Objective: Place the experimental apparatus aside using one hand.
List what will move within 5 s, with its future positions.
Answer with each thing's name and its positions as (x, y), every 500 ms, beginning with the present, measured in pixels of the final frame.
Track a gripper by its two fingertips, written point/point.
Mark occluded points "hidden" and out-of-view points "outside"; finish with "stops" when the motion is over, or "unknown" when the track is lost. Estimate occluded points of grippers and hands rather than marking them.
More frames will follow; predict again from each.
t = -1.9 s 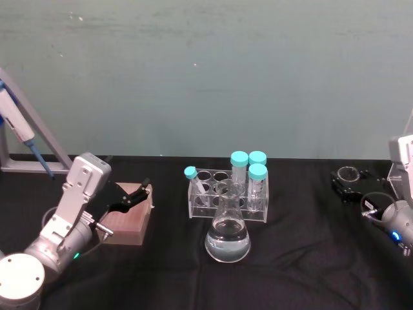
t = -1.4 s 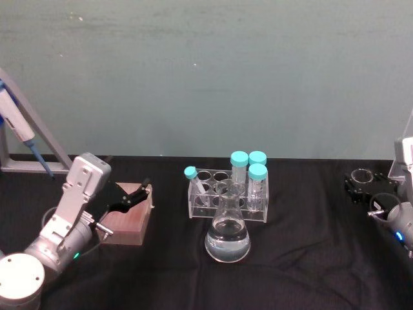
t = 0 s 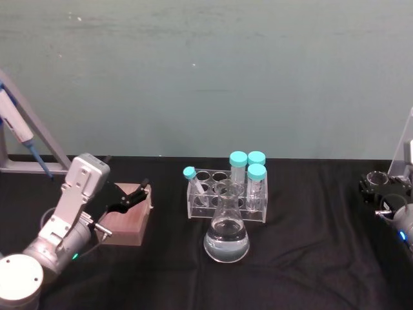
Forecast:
robot's right gripper: (367, 179)/(385, 177) (366, 179)/(385, 177) (366, 180)/(384, 178) (365, 179)/(383, 177) (365, 179)/(383, 177) (363, 180)/(385, 177) (356, 181)/(393, 177) (356, 181)/(393, 177) (350, 171)/(387, 164) (335, 169)/(371, 157) (313, 187)/(345, 168)

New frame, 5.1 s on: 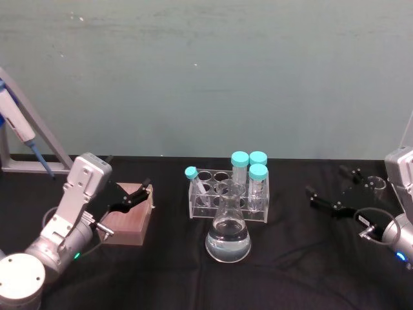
robot's right gripper: (309, 190)/(341, 170) (291, 201)/(318, 178) (274, 210)/(297, 184) (258, 217)/(278, 188) (248, 216)/(267, 187) (242, 216)/(259, 186) (232, 215)/(249, 185) (221, 211)/(237, 181) (215, 210)/(232, 181) (211, 209)/(228, 181) (210, 211)/(226, 183)

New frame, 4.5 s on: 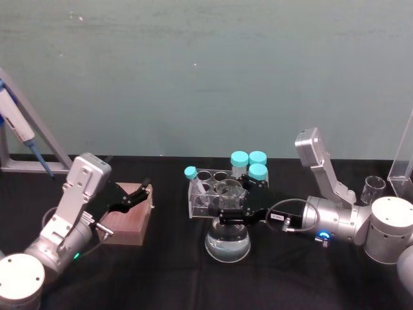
conical flask with clear liquid: (228, 225) (228, 225) (228, 225) (228, 225) (228, 224) (227, 223) (229, 223) (236, 222) (256, 218) (288, 210) (317, 203)
robot's right gripper: (211, 209)/(228, 181) (210, 211)/(226, 183) (210, 212)/(226, 184) (210, 212)/(227, 184) (212, 207)/(223, 188) (214, 203)/(222, 191) (216, 202)/(224, 190) (222, 202)/(230, 189) (239, 200)/(247, 188) (271, 192)/(281, 181) (308, 179)/(320, 170)

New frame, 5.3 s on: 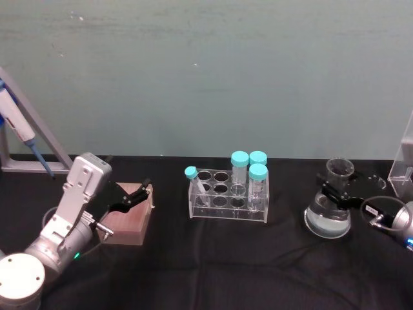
conical flask with clear liquid: (332, 201) (348, 201) (363, 200) (373, 201) (381, 201) (383, 202) stops
robot's right gripper: (321, 177)/(335, 169) (338, 177)/(352, 170) (354, 175)/(369, 168) (362, 175)/(378, 169) (372, 175)/(388, 170) (374, 176)/(390, 170) (374, 177)/(390, 172) (375, 176)/(391, 171) (375, 176)/(391, 171) (374, 176)/(392, 171) (366, 179)/(399, 169)

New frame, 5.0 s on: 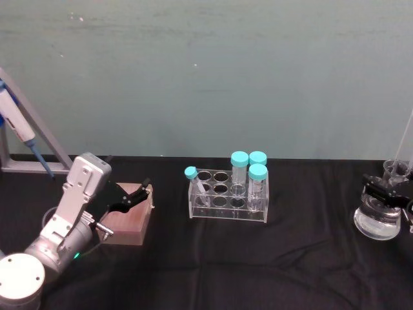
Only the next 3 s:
robot's right gripper: (366, 179)/(399, 169) (366, 180)/(401, 169) (373, 172)/(410, 161) (374, 163)/(412, 150) (352, 156)/(388, 138) (340, 189)/(371, 166) (349, 236)/(378, 212)

